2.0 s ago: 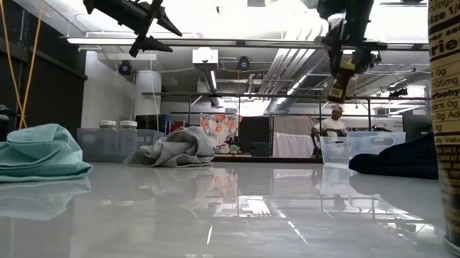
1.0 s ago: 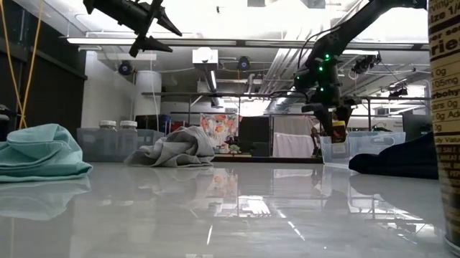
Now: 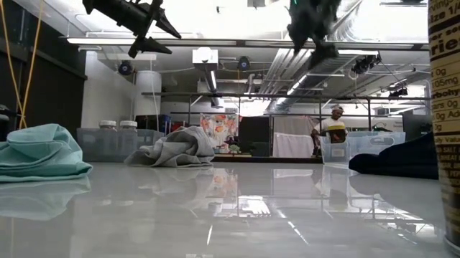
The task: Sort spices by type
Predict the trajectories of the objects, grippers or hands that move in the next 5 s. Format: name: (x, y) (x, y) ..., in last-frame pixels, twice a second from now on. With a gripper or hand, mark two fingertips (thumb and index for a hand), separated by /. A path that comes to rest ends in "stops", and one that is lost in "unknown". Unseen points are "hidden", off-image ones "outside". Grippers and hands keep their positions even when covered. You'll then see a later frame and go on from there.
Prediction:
dark spice bottle with yellow cap: (450, 115) (450, 115) (450, 115) (447, 116) (441, 117) (321, 76) (343, 89) (360, 113) (354, 128) stops
robot's right gripper: (296, 57)/(309, 72) outside/(297, 2) outside outside/(402, 28) outside/(408, 101) (296, 56)/(284, 62) (330, 88)/(341, 83) (348, 119)/(363, 116) (343, 127)/(358, 126) (338, 126)/(355, 126) (340, 128)/(357, 129)

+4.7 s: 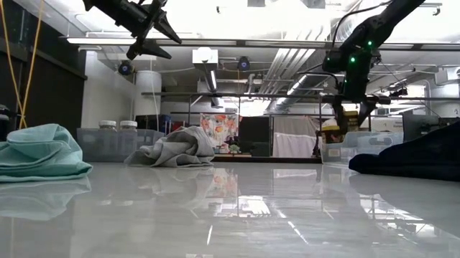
dark spice bottle with yellow cap: (352, 129) (353, 130) (353, 130) (353, 130) (353, 130) (353, 130) (353, 133) (353, 142) stops
human hand: outside outside outside outside outside (450, 94)/(447, 97) (451, 67)/(453, 71) (440, 47)/(436, 53) outside outside outside
robot's left gripper: (172, 57)/(181, 44) (172, 57)/(181, 44) (172, 57)/(181, 44) (172, 57)/(181, 44) (172, 57)/(181, 44) (172, 57)/(181, 44) (172, 57)/(181, 44) (172, 57)/(181, 44) (172, 57)/(181, 44) (172, 57)/(181, 43) (192, 27)/(195, 10)
robot's right gripper: (339, 127)/(356, 128) (341, 129)/(359, 130) (341, 130)/(360, 131) (341, 130)/(360, 130) (342, 130)/(360, 131) (342, 130)/(360, 131) (342, 130)/(360, 131) (340, 130)/(362, 131) (338, 127)/(362, 129) (329, 95)/(350, 102) (288, 50)/(303, 66)

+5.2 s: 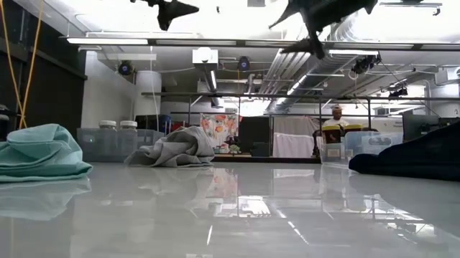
clear spice jar with gold lid: hidden hidden hidden hidden hidden hidden (160, 132) (160, 132) (160, 132) (160, 132) (149, 101)
robot's left gripper: (199, 11)/outside outside (218, 20)/outside (236, 4)/(236, 3) outside outside outside (176, 4)/outside (180, 71)/(172, 45) (172, 106)/(159, 95) (170, 117)/(162, 114)
robot's right gripper: (269, 30)/(280, 53) outside/(307, 29) outside outside outside (333, 61)/(333, 61) (169, 64)/(169, 65) (280, 14)/(280, 14) (362, 27)/(362, 27) (396, 60)/(396, 60) (394, 60)/(394, 60)

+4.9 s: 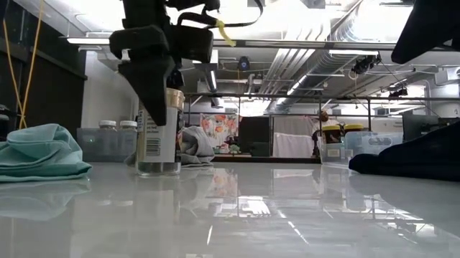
clear spice jar with gold lid: (160, 132) (118, 16) hidden hidden hidden hidden hidden hidden hidden hidden hidden
robot's left gripper: (171, 129)/(160, 126) (147, 3)/outside outside outside outside outside outside (152, 45)/(152, 45) (142, 69)/(142, 69) (141, 73)/(141, 73) (141, 74)/(141, 74)
robot's right gripper: (395, 60)/(395, 60) (387, 61)/(387, 61) (379, 63)/(379, 63) (382, 63)/(382, 63) (371, 67)/(371, 67) (374, 68)/(374, 68) (352, 25)/(352, 25) (332, 14)/(332, 14) (316, 27)/(316, 27) (318, 22)/(318, 22) (324, 54)/(324, 54)

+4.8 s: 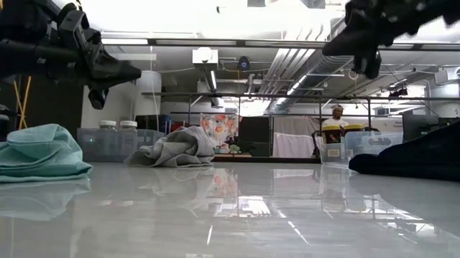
robot's left gripper: (141, 74)/(141, 74) (141, 74)/(141, 74) (141, 74)/(141, 74) (125, 101)/(125, 101) (122, 81)/(122, 81) (120, 63)/(120, 63) stops
robot's right gripper: (322, 52)/(322, 52) (336, 58)/(336, 58) (346, 58)/(346, 58) (356, 112)/(355, 112) (359, 83)/(359, 83) (362, 64)/(362, 64) stops

